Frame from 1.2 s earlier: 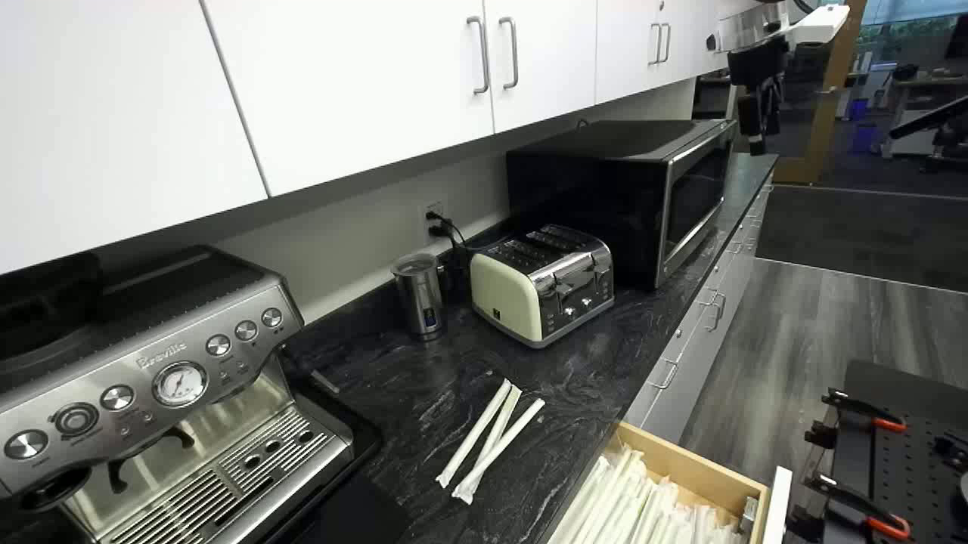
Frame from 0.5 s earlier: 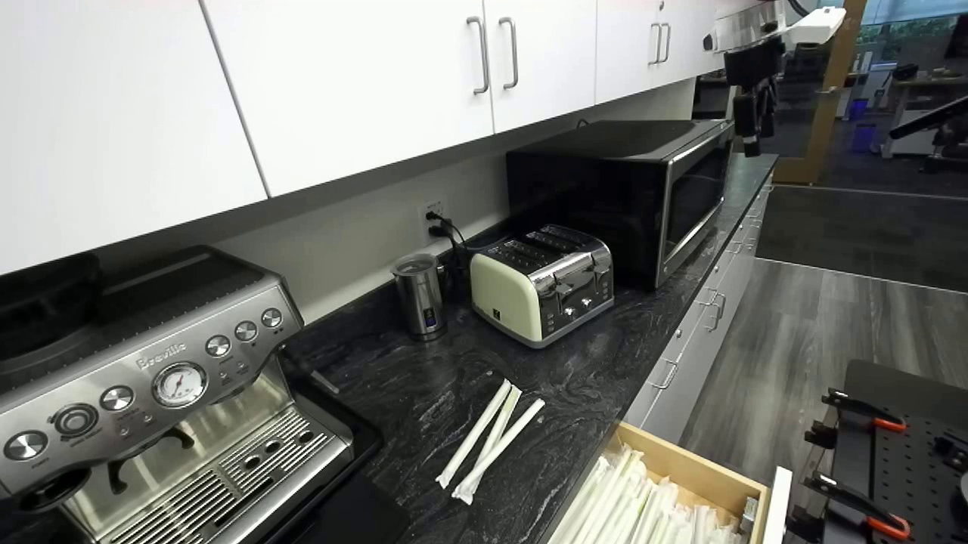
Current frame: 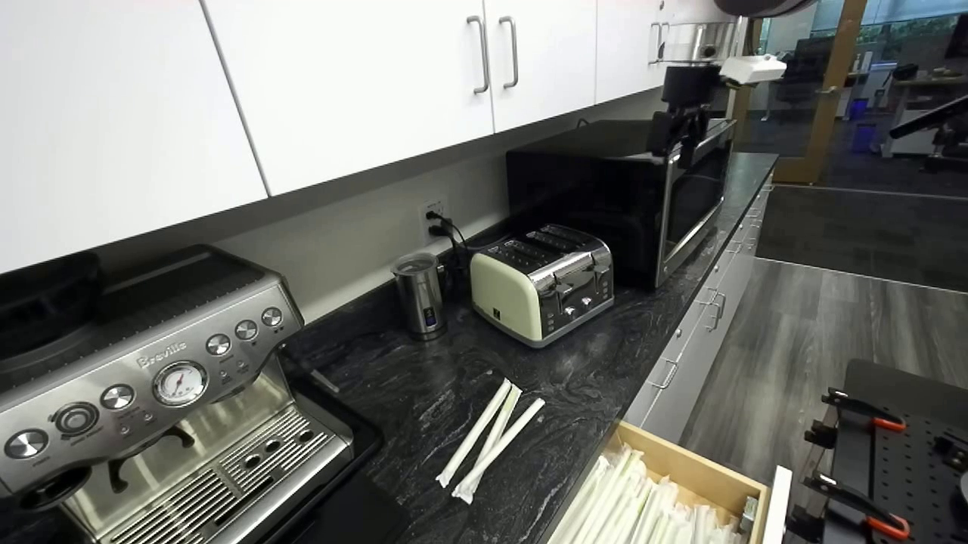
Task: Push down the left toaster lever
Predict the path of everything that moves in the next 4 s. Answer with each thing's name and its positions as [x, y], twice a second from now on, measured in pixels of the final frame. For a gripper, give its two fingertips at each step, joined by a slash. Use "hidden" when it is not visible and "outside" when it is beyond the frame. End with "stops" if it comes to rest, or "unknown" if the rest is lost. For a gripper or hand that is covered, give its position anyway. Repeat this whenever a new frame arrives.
black toaster lever: [561, 289] [561, 289] [561, 289] [561, 289] [561, 289] [561, 289] [563, 293] [563, 302] [563, 311]
gripper: [682, 169]/[658, 178] [634, 207]/[606, 218] [634, 208]/[606, 219] [622, 250]/[601, 261] [578, 276]/[575, 278] [564, 283]/[564, 283] [564, 290]/[564, 290] [565, 305]/[564, 305] [565, 309]/[565, 309]

